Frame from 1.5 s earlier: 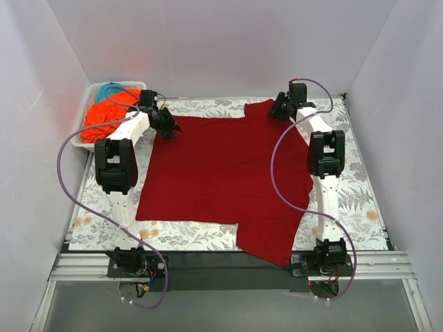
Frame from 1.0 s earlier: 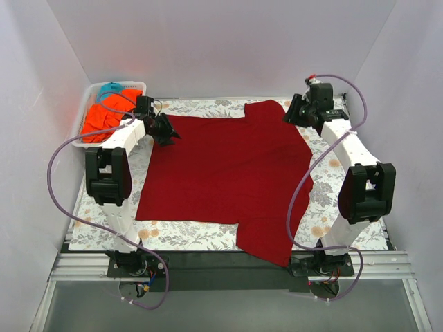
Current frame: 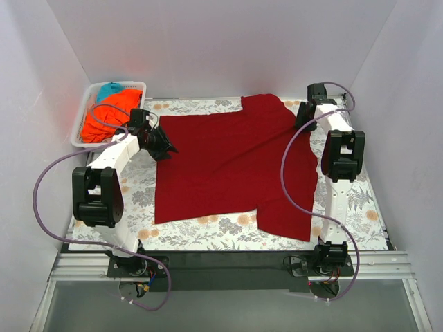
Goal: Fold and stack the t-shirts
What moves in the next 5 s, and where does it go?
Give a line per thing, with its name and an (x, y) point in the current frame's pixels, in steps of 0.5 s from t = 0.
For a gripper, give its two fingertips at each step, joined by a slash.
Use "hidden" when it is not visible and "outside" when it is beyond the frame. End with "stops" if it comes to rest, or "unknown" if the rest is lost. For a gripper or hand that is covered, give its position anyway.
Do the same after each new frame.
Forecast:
robot's left gripper: (171, 157)/(177, 152) (170, 169)/(177, 164) (162, 198)/(170, 192) (156, 217)/(164, 210) (155, 222)/(162, 214) (153, 228)/(160, 221) (152, 224)/(159, 217) (158, 228)/(162, 223) (156, 216)/(161, 210) (154, 226)/(159, 219) (157, 226)/(159, 223)
robot's right gripper: (297, 128)/(305, 130) (297, 145)/(306, 147) (301, 194)/(315, 197) (303, 202)/(318, 207) (306, 211)/(312, 214) (308, 211)/(308, 211) (307, 210)/(307, 210) stops

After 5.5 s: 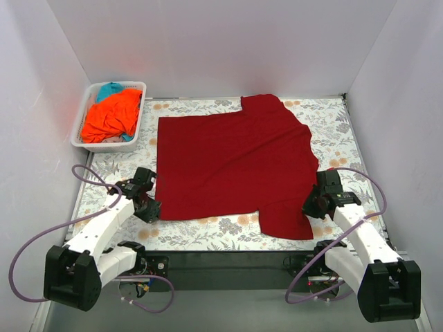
dark red t-shirt: (238, 166) (239, 163) (239, 159) (242, 162) (242, 160) (242, 156) (242, 155) stops
robot's left gripper: (156, 218)/(157, 217) (155, 202)/(156, 201) (154, 205)/(155, 204) (155, 208)/(156, 207) (159, 195)/(160, 194) (156, 187)/(157, 186) (158, 185)/(159, 184) (159, 184)/(160, 183) (160, 179)/(161, 177) stops
robot's right gripper: (304, 211)/(304, 211) (308, 199)/(308, 199) (315, 184)/(315, 184) (319, 191)/(319, 191) (317, 181)/(317, 181) (314, 173)/(314, 173) (311, 169)/(311, 169) (308, 168)/(308, 168) (308, 165)/(308, 165) (306, 166)/(306, 166) (305, 160)/(305, 160)

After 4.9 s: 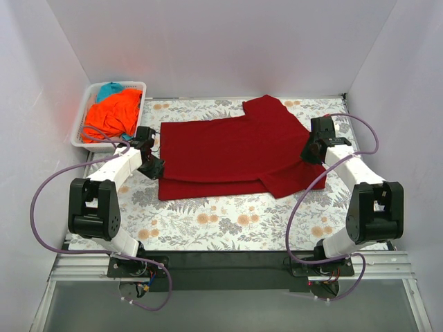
robot's left gripper: (160, 177)/(161, 176) (159, 176)/(159, 175) (158, 180)/(159, 179) (159, 179)/(159, 178) (155, 185)/(166, 170) (156, 208)/(168, 192) (157, 210)/(169, 196) (162, 205)/(167, 198) (163, 203)/(164, 202) (157, 205)/(157, 204) (161, 184)/(171, 173)
robot's right gripper: (306, 159)/(306, 159) (303, 155)/(303, 155) (301, 155)/(301, 155) (300, 153)/(300, 153) (302, 146)/(316, 152) (317, 178)/(327, 184) (321, 181)/(328, 185) (320, 182)/(325, 185) (324, 181)/(324, 181) (328, 183)/(328, 183) (321, 165)/(332, 170)

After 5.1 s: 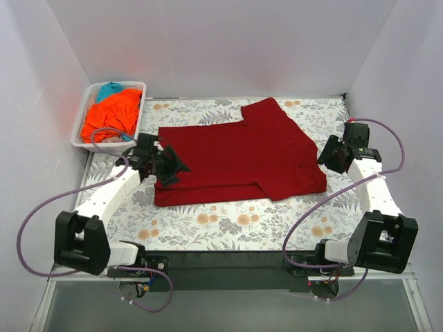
robot's left gripper: (180, 180)/(190, 171) (249, 199)/(257, 193) (264, 201)/(272, 196) (208, 203)/(215, 196) (159, 210)/(164, 199) (182, 199)/(186, 194) (170, 207)/(173, 202) (156, 197)/(159, 188) (195, 178)/(205, 163) (255, 202)/(266, 196) (261, 206)/(269, 201)
robot's right gripper: (318, 162)/(328, 166) (310, 171)/(318, 175) (309, 179)/(317, 182) (311, 179)/(317, 182) (311, 178)/(317, 181) (311, 176)/(317, 180) (311, 175)/(317, 179) (309, 175)/(315, 178) stops

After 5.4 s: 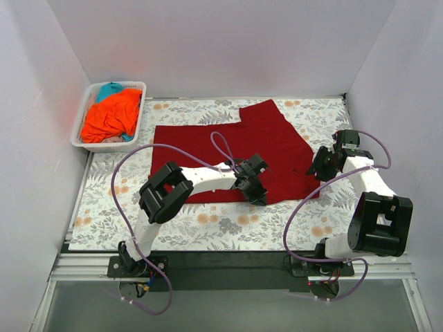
robot's left gripper: (265, 205)/(266, 204) (267, 194)/(268, 193) (259, 173)/(260, 172) (259, 159)/(261, 157) (245, 167)/(254, 157) (233, 179)/(243, 168) (225, 181)/(234, 169) (224, 181)/(233, 170) (220, 186)/(229, 175) (218, 188)/(226, 178) (216, 189)/(224, 178)
robot's right gripper: (307, 173)/(315, 178) (307, 173)/(315, 178) (308, 171)/(316, 175) (309, 172)/(311, 173) (292, 178)/(298, 181) (274, 183)/(281, 186) (273, 186)/(278, 188) (274, 186)/(279, 189) (277, 188)/(277, 188) (276, 165)/(276, 165) (281, 161)/(281, 161)

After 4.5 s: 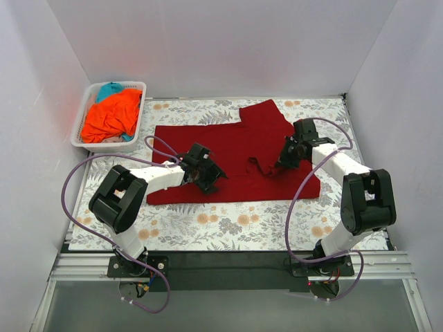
robot's left gripper: (218, 188)/(226, 178) (216, 189)/(224, 179) (215, 189)/(223, 179) (215, 184)/(222, 174) (235, 159)/(240, 154) (246, 164)/(249, 160) (219, 145)/(224, 137) (181, 165)/(185, 157) (172, 194)/(176, 185) (167, 180)/(175, 165) (162, 135)/(172, 124)
robot's right gripper: (276, 165)/(276, 165) (282, 161)/(282, 161) (284, 160)/(284, 160) (284, 152)/(288, 154) (288, 142)/(288, 142) (279, 160)/(279, 160) (285, 144)/(292, 147) (290, 165)/(296, 168) (297, 174)/(302, 177) (299, 163)/(314, 170) (293, 116)/(306, 122)

